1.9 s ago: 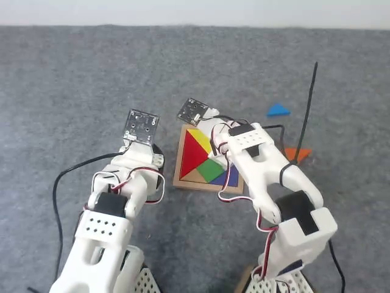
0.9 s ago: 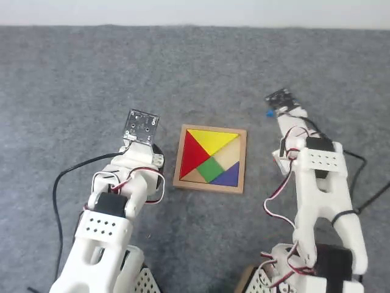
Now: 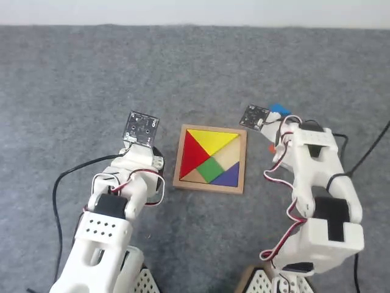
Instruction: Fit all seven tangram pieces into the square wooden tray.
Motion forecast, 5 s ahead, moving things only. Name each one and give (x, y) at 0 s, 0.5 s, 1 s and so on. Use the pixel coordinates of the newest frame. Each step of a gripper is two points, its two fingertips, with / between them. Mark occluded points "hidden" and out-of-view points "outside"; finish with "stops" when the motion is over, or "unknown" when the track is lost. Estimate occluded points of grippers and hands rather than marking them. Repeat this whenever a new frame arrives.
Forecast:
orange parallelogram piece: (285, 151) (289, 137) (269, 143) (249, 148) (242, 154) (241, 157) (237, 155) (232, 153) stops
right gripper: (286, 159)/(294, 146) (288, 143)/(296, 132) (266, 145)/(276, 138) (244, 147)/(257, 144) (236, 150)/(249, 149) (235, 152)/(248, 151) (232, 151)/(245, 149) (225, 153)/(240, 149) (216, 156)/(233, 150) stops

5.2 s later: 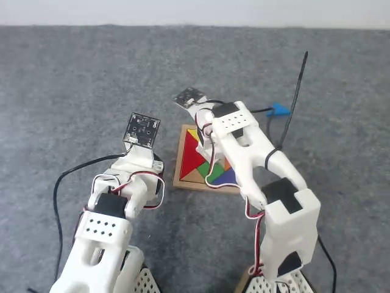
right gripper: (219, 157)/(232, 148) (223, 161)/(234, 151) (223, 166)/(233, 156) (220, 171)/(230, 161) (218, 165)/(227, 156) (224, 165)/(233, 156) (221, 164)/(230, 155) (255, 130)/(267, 122) (276, 113)/(289, 104) (271, 112)/(286, 103) (271, 119)/(286, 110)

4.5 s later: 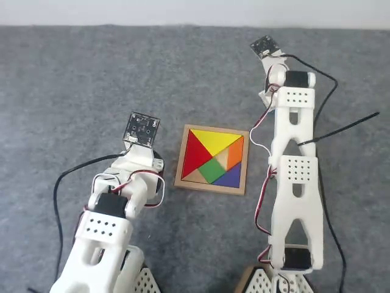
small blue triangle piece: hidden hidden hidden hidden (278, 123) (277, 123) (275, 120) (277, 118) (246, 151) (233, 156) (230, 152)
right gripper: (271, 112)/(286, 103) (271, 119)/(286, 110) (270, 120)/(286, 114) (270, 121)/(286, 118) (269, 123)/(284, 122) (268, 124)/(283, 123) (266, 120)/(282, 120) (268, 118)/(283, 118) (235, 152)/(250, 148) (224, 157)/(239, 152) (220, 153)/(235, 148)

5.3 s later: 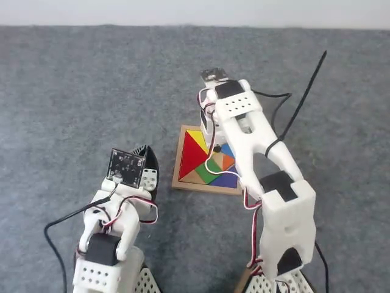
small blue triangle piece: (228, 150) (222, 154) (218, 158) (219, 158) (219, 157) (219, 157) (219, 157) hidden hidden (219, 157) (219, 157)
left gripper: (144, 145)/(149, 146) (144, 145)/(149, 146) (144, 145)/(149, 146) (144, 145)/(149, 146) (150, 146)/(154, 147) (177, 150)/(182, 153) (199, 156)/(205, 160) (214, 162)/(218, 166) (217, 158)/(221, 161) (199, 155)/(204, 158) (163, 154)/(168, 155)
right gripper: (218, 150)/(233, 146) (212, 155)/(227, 150) (207, 159)/(223, 154) (222, 151)/(238, 146) (239, 145)/(254, 141) (265, 145)/(280, 145) (282, 145)/(297, 148) (284, 145)/(299, 147) (285, 146)/(299, 149) (283, 150)/(297, 152) (276, 153)/(287, 154)

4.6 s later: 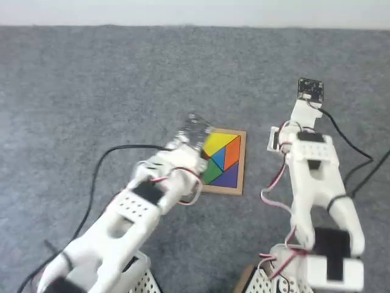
left gripper: (195, 154)/(200, 157) (155, 153)/(160, 155) (116, 152)/(121, 153) (119, 162)/(124, 164) (120, 169)/(125, 170) stops
right gripper: (283, 151)/(297, 153) (275, 153)/(285, 154) (267, 154)/(273, 154) (254, 183)/(261, 183) (271, 201)/(278, 201) stops

